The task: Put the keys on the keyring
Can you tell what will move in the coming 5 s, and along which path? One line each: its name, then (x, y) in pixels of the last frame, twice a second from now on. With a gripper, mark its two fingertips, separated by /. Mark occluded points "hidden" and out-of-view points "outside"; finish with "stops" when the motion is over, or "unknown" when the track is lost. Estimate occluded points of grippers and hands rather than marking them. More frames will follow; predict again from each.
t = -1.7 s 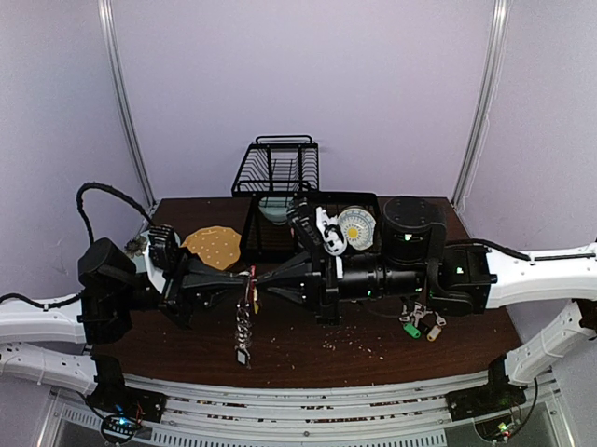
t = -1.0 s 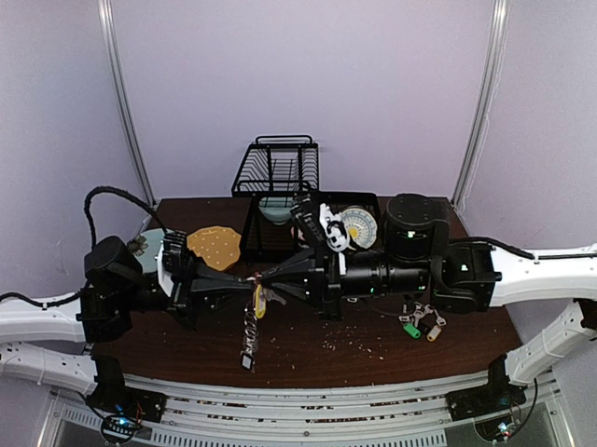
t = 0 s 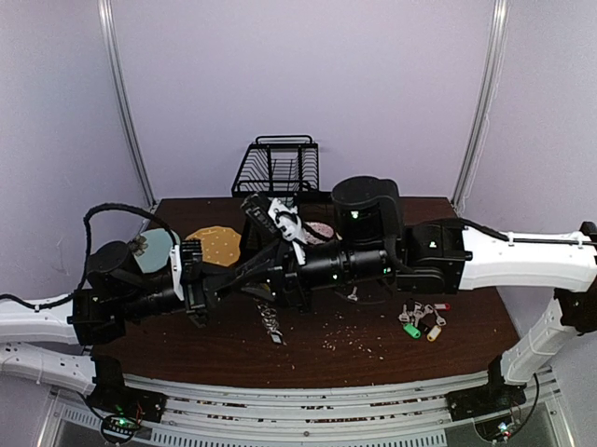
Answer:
large metal keyring with red handle: (264, 302) (249, 293) (245, 297) (249, 297) (243, 298) (244, 297) (250, 294) (269, 280) (278, 269) (269, 284) (265, 297)
key with yellow tag: (256, 287) (256, 276) (249, 280) (249, 284) (245, 286) (244, 285) (247, 282) (265, 270) (259, 249) (261, 273) (257, 284)
left gripper: (244, 270)/(244, 276) (241, 265)/(241, 269) (233, 269)/(233, 275) (233, 269)/(233, 275) (233, 269)/(233, 274) (232, 268)/(232, 273) (231, 267)/(232, 273) (232, 259)/(234, 276) (247, 250)/(255, 271) (240, 236)/(247, 255) (259, 252)/(261, 270)
right gripper: (228, 279)/(231, 284) (235, 293)/(240, 318) (258, 242)/(255, 256) (248, 257)/(246, 270) (240, 262)/(241, 272) (238, 263)/(239, 270) (240, 261)/(241, 267) (261, 249)/(261, 255) (268, 235)/(268, 240) (266, 249)/(267, 254) (264, 259)/(264, 265)

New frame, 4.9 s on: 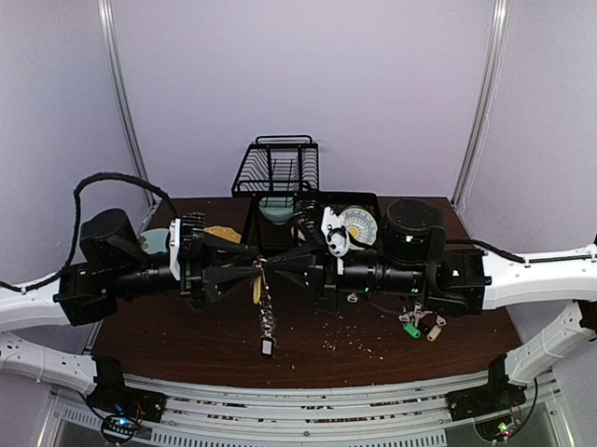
large metal keyring with red handle: (266, 298) (263, 293) (263, 284) (266, 275) (263, 284) (265, 290) (272, 290) (280, 289) (273, 281) (298, 263) (320, 301)
key with yellow tag: (257, 286) (256, 277) (254, 271) (252, 272) (256, 273) (262, 273) (270, 274) (259, 257) (250, 257) (277, 258) (310, 301)
left gripper: (259, 251)/(261, 271) (260, 252)/(261, 263) (260, 252)/(260, 257) (258, 253)/(258, 258) (258, 256)/(258, 260) (258, 258)/(258, 263) (258, 264)/(258, 269) (254, 257)/(254, 262) (251, 250)/(255, 274) (238, 253)/(246, 281) (239, 260)/(249, 289)
right gripper: (264, 261)/(264, 265) (266, 250)/(266, 262) (266, 245)/(265, 258) (260, 251)/(260, 257) (256, 252)/(257, 259) (255, 254)/(256, 260) (260, 258)/(261, 263) (252, 243)/(254, 248) (254, 231)/(255, 237) (281, 230)/(282, 235) (314, 284)/(316, 290)

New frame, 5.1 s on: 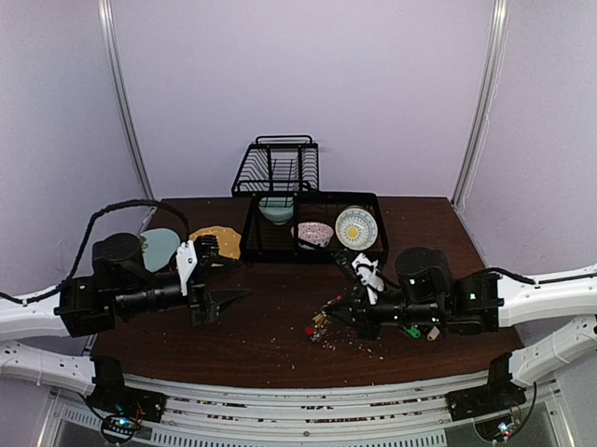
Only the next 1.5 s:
large metal keyring with red handle: (325, 318) (323, 331) stops
key with yellow tag: (320, 318) (309, 300) stops
left gripper: (241, 263)/(252, 292) (241, 264)/(252, 294) (223, 245)/(243, 273) (176, 229)/(174, 253)
right gripper: (324, 306)/(326, 312) (304, 297)/(311, 308) (308, 256)/(322, 274) (438, 231)/(439, 248)

